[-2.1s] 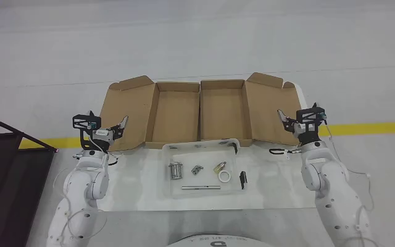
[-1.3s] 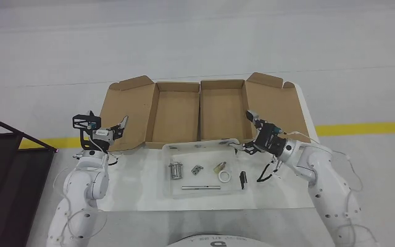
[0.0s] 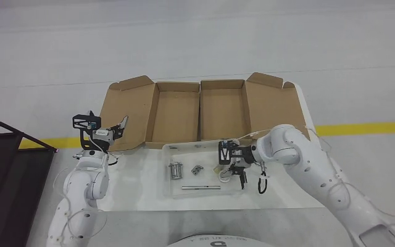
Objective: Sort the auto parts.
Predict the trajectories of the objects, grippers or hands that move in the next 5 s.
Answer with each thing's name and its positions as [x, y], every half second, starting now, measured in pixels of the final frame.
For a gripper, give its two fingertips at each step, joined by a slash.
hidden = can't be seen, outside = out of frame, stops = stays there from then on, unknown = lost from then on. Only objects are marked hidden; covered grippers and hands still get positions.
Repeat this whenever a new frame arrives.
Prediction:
brass and silver fitting: [220, 167] [220, 167] [217, 166] [210, 164] [204, 160] [203, 152] [203, 146] [203, 145] [203, 144] [214, 130] [225, 115]
silver metal rod: [201, 187] [201, 187] [200, 184] [198, 178] [198, 174] stops
clear plastic bin: [204, 169] [204, 169] [202, 166] [200, 161] stops
right gripper: [220, 176]/[220, 155] [217, 172]/[219, 156] [214, 170]/[217, 159] [208, 167]/[210, 159] [201, 164]/[202, 155] [202, 157]/[202, 146] [202, 152]/[203, 139] [202, 150]/[203, 137] [202, 149]/[204, 135] [215, 129]/[215, 118] [228, 108]/[227, 101]

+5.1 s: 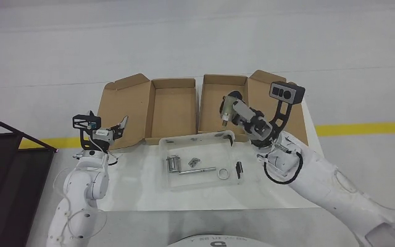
brass and silver fitting: [227, 112] [241, 108] [244, 109] [239, 114] [231, 120] [219, 127] stops
left gripper: [91, 111]/[127, 116] [91, 111]/[127, 116] [91, 111]/[127, 116] [91, 111]/[127, 116] [91, 111]/[127, 116] [91, 111]/[127, 116] [92, 111]/[128, 116] [108, 116]/[143, 129] [139, 129]/[165, 154] [162, 141]/[173, 168] [178, 151]/[180, 174]
right gripper: [231, 104]/[230, 98] [246, 101]/[243, 95] [247, 103]/[246, 99] [239, 109]/[242, 107] [235, 112]/[239, 109] [238, 114]/[239, 104] [248, 112]/[244, 102] stops

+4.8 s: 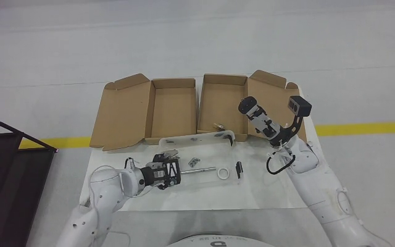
silver metal spool: [173, 164] [173, 164] [172, 164] [172, 164] [174, 165] [181, 161] [182, 155] [174, 144] [167, 132] [161, 117] [172, 112]
left gripper: [177, 151]/[178, 175] [180, 150]/[181, 172] [178, 153]/[178, 172] [176, 157]/[175, 171] [176, 158]/[175, 170] [181, 153]/[179, 164] [181, 145]/[179, 155] [174, 134]/[172, 143] [167, 123]/[166, 131] [157, 111]/[160, 118] [167, 107]/[171, 113]

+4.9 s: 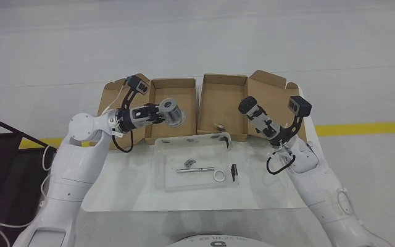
silver metal spool: [172, 112] [173, 109] [176, 109] [182, 113] [185, 116] [188, 117] [190, 114] [201, 108] [216, 103] [219, 103] [219, 103]
left gripper: [167, 107]/[171, 113] [168, 103]/[172, 111] [171, 102]/[176, 110] [176, 106]/[183, 112] [179, 108]/[186, 114] [181, 110]/[188, 115] [179, 110]/[188, 113] [173, 108]/[187, 110] stops
right gripper: [248, 112]/[244, 102] [234, 119]/[233, 103] [215, 126]/[219, 105] [194, 129]/[206, 105] [185, 125]/[199, 103] [177, 122]/[193, 101] [179, 117]/[190, 103] [191, 109]/[202, 98] [207, 103]/[216, 94] [210, 101]/[219, 93] [210, 101]/[219, 93]

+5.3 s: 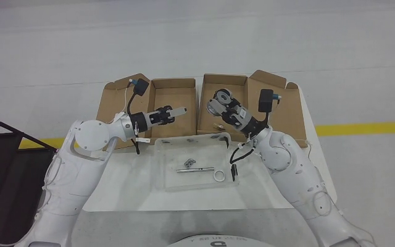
silver metal spool: [219, 103] [233, 93] [243, 95] [237, 104] [235, 119] [236, 127] stops
left gripper: [171, 108]/[186, 110] [171, 108]/[186, 110] [171, 108]/[186, 110] [171, 108]/[186, 110] [171, 108]/[186, 110] [171, 108]/[186, 110] [171, 108]/[186, 110] [177, 120]/[192, 128] [182, 128]/[198, 143] [186, 133]/[202, 151] [188, 142]/[200, 159]
right gripper: [210, 101]/[219, 93] [226, 89]/[237, 83] [235, 90]/[247, 88] [230, 99]/[241, 99] [225, 102]/[246, 102] [233, 93]/[260, 89] [239, 88]/[266, 81] stops

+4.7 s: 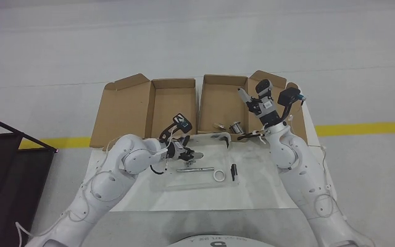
small metal block with holes: [190, 163] [189, 162] [189, 162] [189, 161] [187, 157] [187, 152] [177, 137] [159, 118] [147, 106] [150, 101] [154, 97]
left gripper: [188, 137]/[203, 155] [188, 144]/[199, 161] [190, 148]/[197, 161] [189, 151]/[195, 160] [188, 149]/[192, 155] [188, 142]/[191, 147] [181, 128]/[180, 130] [167, 114]/[159, 111] [156, 103]/[146, 98] [153, 97]/[150, 94] [151, 90]/[153, 90]

